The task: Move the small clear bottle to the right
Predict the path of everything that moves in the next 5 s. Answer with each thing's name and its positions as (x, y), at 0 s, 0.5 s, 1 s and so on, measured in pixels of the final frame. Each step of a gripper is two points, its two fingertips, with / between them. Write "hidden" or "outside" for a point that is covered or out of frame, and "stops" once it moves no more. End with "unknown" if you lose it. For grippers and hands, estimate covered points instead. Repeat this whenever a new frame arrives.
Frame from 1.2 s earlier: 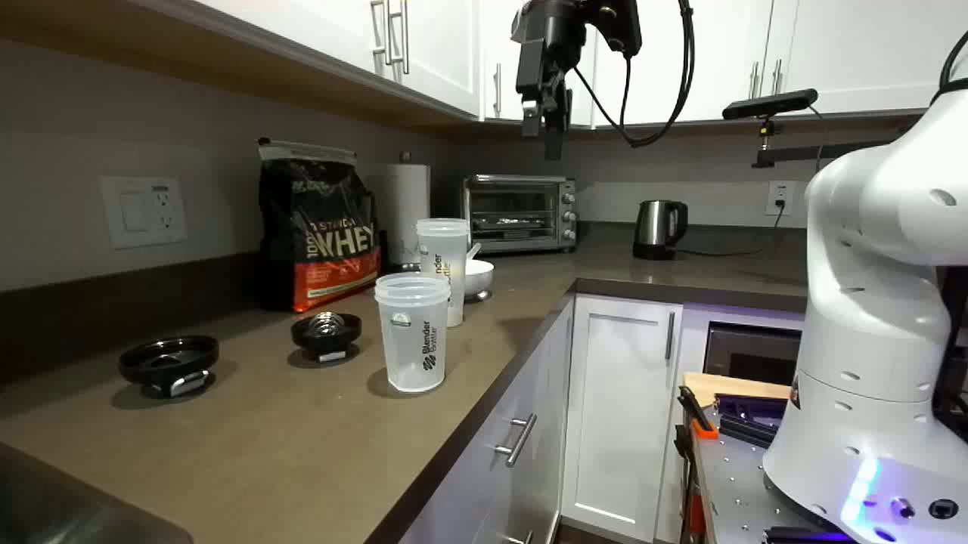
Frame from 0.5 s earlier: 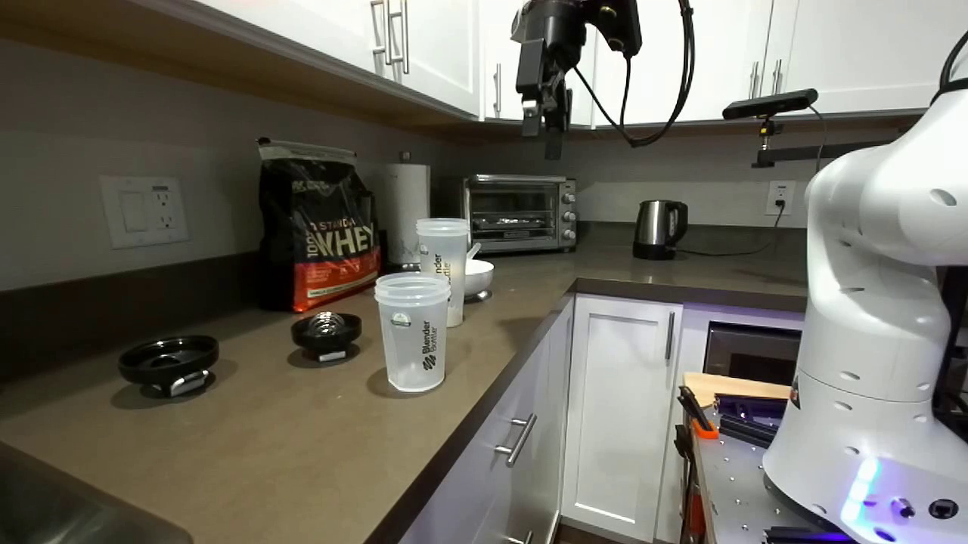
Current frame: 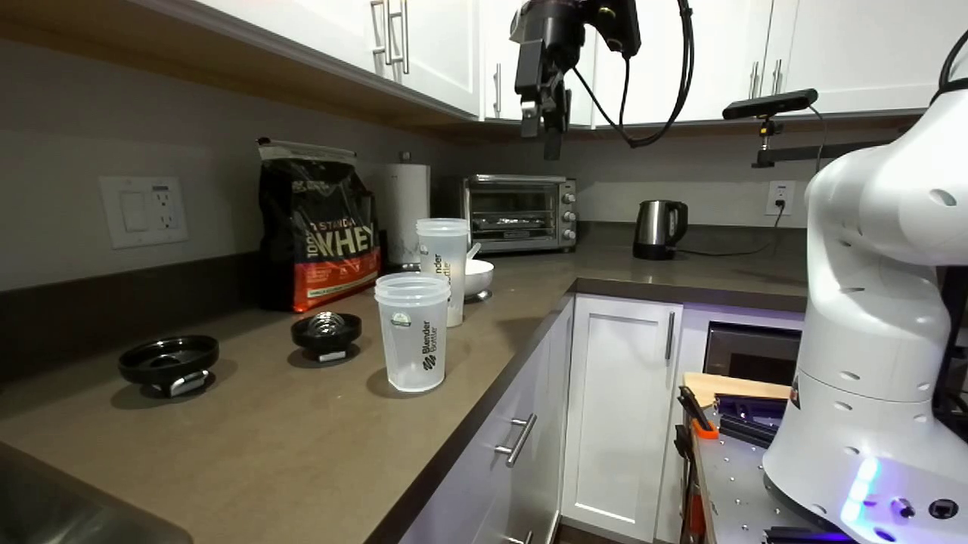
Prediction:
gripper: (551, 160)/(530, 142) (512, 184)/(487, 172) (478, 215)/(453, 212) (464, 237)/(445, 240) (459, 254)/(440, 261) (441, 269)/(424, 280) (423, 282)/(406, 295) (412, 295)/(403, 302) (408, 300)/(407, 301) (406, 295)/(405, 296) (412, 285)/(411, 286)

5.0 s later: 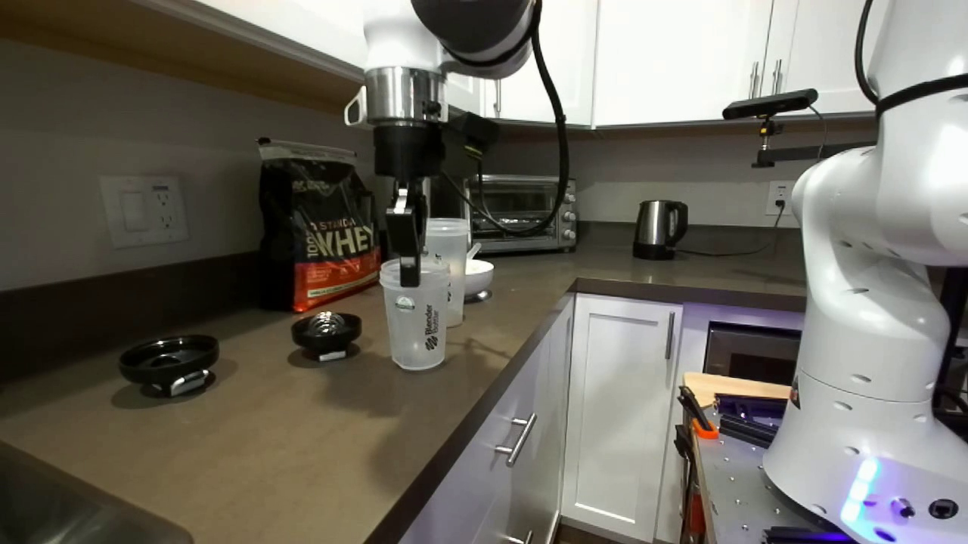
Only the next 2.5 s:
small clear shaker bottle: (416, 313) (429, 301) (437, 296) (437, 307) stops
gripper: (412, 285)/(411, 286) (423, 277)/(422, 278) (432, 272)/(431, 273) (434, 271)/(430, 274) (437, 257)/(426, 267) (441, 231)/(427, 241)

